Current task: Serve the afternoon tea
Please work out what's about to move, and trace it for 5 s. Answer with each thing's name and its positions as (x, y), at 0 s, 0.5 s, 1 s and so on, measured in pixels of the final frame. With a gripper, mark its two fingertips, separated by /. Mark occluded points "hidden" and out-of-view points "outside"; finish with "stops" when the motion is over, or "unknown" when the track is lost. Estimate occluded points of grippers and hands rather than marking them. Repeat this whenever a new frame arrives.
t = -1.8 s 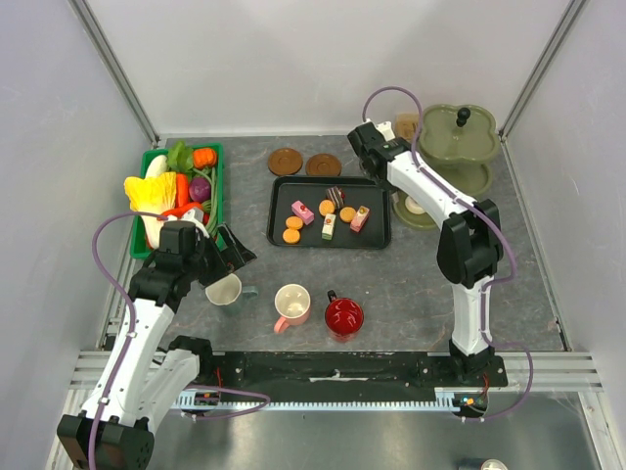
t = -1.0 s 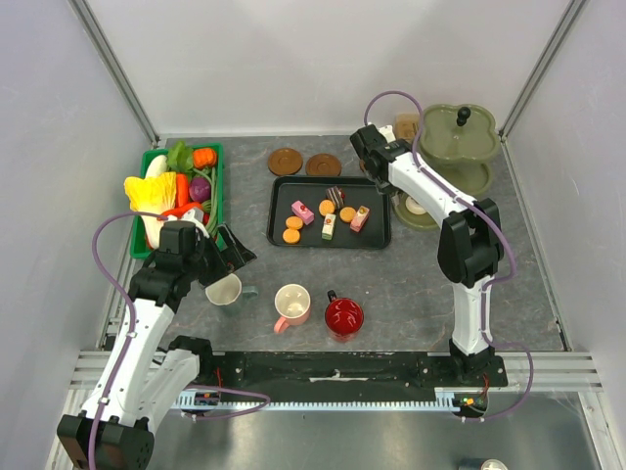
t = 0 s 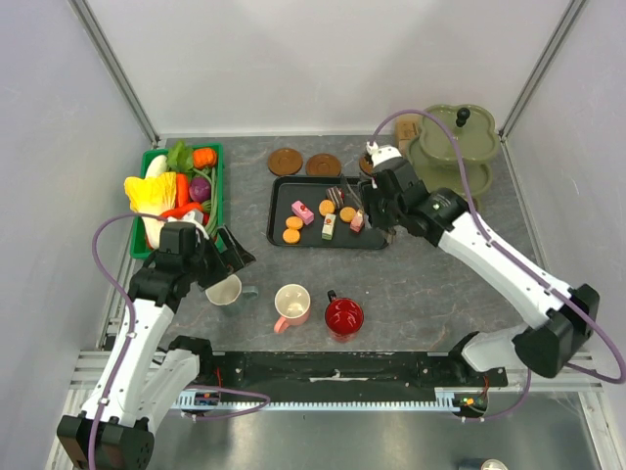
metal tongs: (369, 209) (347, 221) (344, 217) (339, 217) (331, 217) (325, 217) (333, 213) (344, 207) hidden hidden (413, 184)
robot's right gripper: (365, 216)/(382, 212) (344, 231)/(361, 225) (339, 224)/(356, 217) (334, 228)/(350, 220) (331, 229)/(346, 220) (330, 229)/(344, 219) (333, 220)/(345, 213) (349, 210)/(362, 205) (401, 189)/(417, 187) (410, 192)/(424, 190) (411, 193)/(431, 190)

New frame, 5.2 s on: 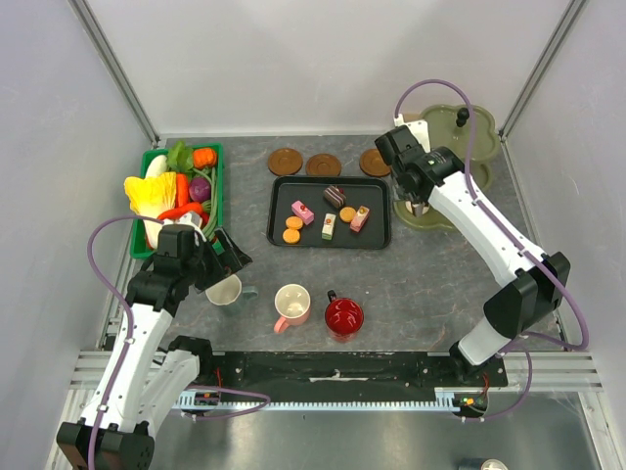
metal tongs: (413, 184) (413, 188) (399, 192) (379, 202) (358, 213) (361, 219) (361, 216) (357, 209) (353, 211) (347, 212) (338, 208)
chocolate cake slice: (335, 197) (335, 197) (335, 197) (335, 197) (335, 197) (335, 197) (334, 197) (334, 197) (334, 197) (331, 197) (318, 197)
robot's right gripper: (410, 193)/(432, 190) (407, 195)/(427, 193) (384, 198)/(403, 193) (358, 225)/(373, 217) (358, 225)/(374, 216) (361, 233)/(376, 224) (361, 229)/(377, 221) (354, 222)/(371, 217) (351, 223)/(367, 219) (348, 226)/(363, 221) (331, 222)/(345, 217)

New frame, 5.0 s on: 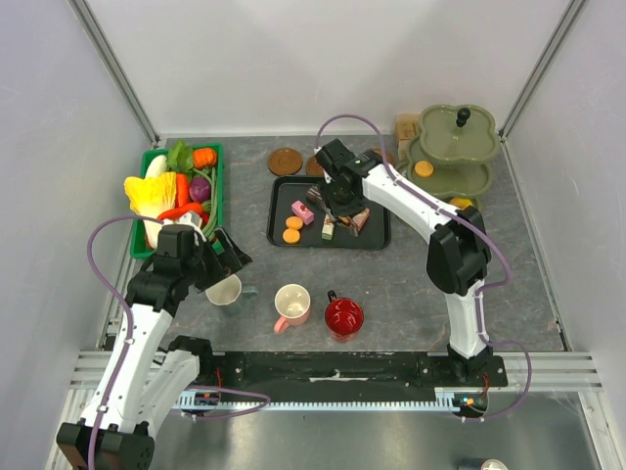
metal tongs: (338, 208) (338, 210) (345, 211) (358, 225) (375, 221) (387, 220) (392, 234) (391, 238) (390, 233) (386, 245) (385, 246)
robot's left gripper: (223, 275)/(249, 259) (223, 275)/(249, 259) (224, 274)/(250, 259) (224, 274)/(250, 258) (224, 274)/(250, 258) (224, 274)/(250, 258) (221, 272)/(248, 257) (225, 248)/(252, 235) (228, 245)/(255, 232) (252, 237)/(276, 226) (273, 244)/(301, 236)
robot's right gripper: (334, 222)/(347, 217) (336, 222)/(354, 215) (341, 221)/(360, 215) (356, 241)/(373, 237) (377, 232)/(393, 229) (391, 222)/(408, 220) (376, 229)/(401, 222) (386, 252)/(402, 239) (389, 236)/(390, 236) (377, 229)/(379, 226) (395, 257)/(417, 235)

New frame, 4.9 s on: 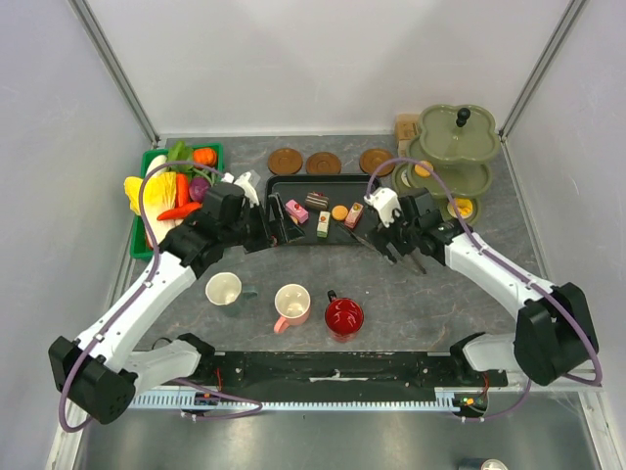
metal tongs: (385, 246) (385, 246) (385, 246) (385, 244) (389, 233) (384, 218) (371, 207) (369, 204) (362, 203) (359, 198) (370, 212)
robot's left gripper: (276, 241)/(303, 233) (269, 241)/(297, 235) (264, 241)/(293, 235) (261, 242)/(291, 236) (253, 246)/(284, 240) (245, 250)/(276, 243) (244, 253)/(275, 246) (244, 256)/(275, 248) stops
robot's right gripper: (383, 253)/(405, 231) (398, 255)/(417, 233) (394, 270)/(411, 249) (386, 260)/(403, 240) (385, 252)/(397, 240) (386, 225)/(400, 215) (379, 217)/(392, 201) (376, 213)/(384, 194) (369, 212)/(375, 194) (365, 209)/(373, 193) (369, 220)/(388, 211)

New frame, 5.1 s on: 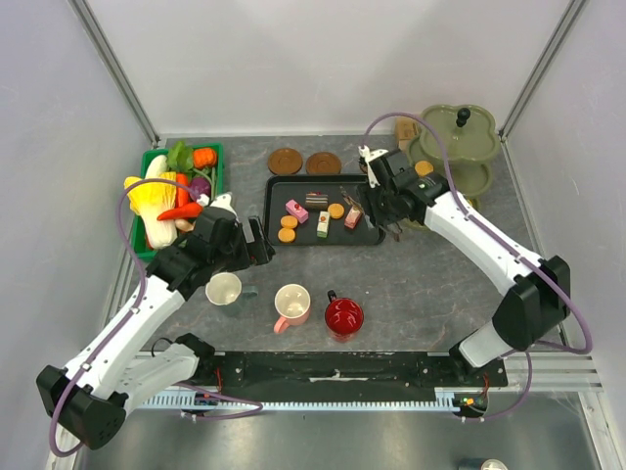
metal tongs: (372, 213) (367, 221) (365, 229) (372, 219) (421, 147) (437, 149) (444, 154) (444, 148) (395, 190) (379, 224) (372, 223)
peach layered cake slice: (353, 216) (353, 216) (354, 214) (358, 194) (411, 102) (430, 113) (438, 119) stops
robot's right gripper: (369, 222)/(388, 215) (361, 229)/(380, 228) (360, 241)/(376, 241) (367, 229)/(378, 229) (413, 155)/(424, 155) (432, 160)/(443, 160) (439, 160)/(455, 161) (435, 157)/(455, 157) (381, 196)/(396, 188) (377, 240)/(387, 228) (375, 236)/(386, 222)

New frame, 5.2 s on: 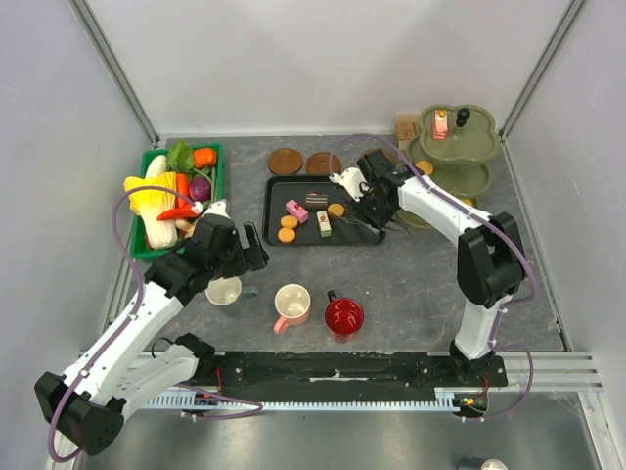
metal tongs: (369, 220) (368, 218) (389, 216) (417, 215) (444, 214) (453, 210) (449, 204) (445, 209) (416, 217) (356, 230) (337, 235)
orange round biscuit: (335, 211) (337, 207) (365, 199) (400, 189) (435, 179) hidden hidden (444, 178) stops
robot's right gripper: (372, 231)/(383, 217) (372, 232)/(381, 221) (374, 225)/(383, 217) (398, 224)/(411, 220) (437, 218)/(452, 219) (446, 216)/(460, 217) (439, 210)/(459, 212) (436, 210)/(458, 211) (409, 229)/(427, 224) (350, 241)/(368, 237) (333, 245)/(351, 240)

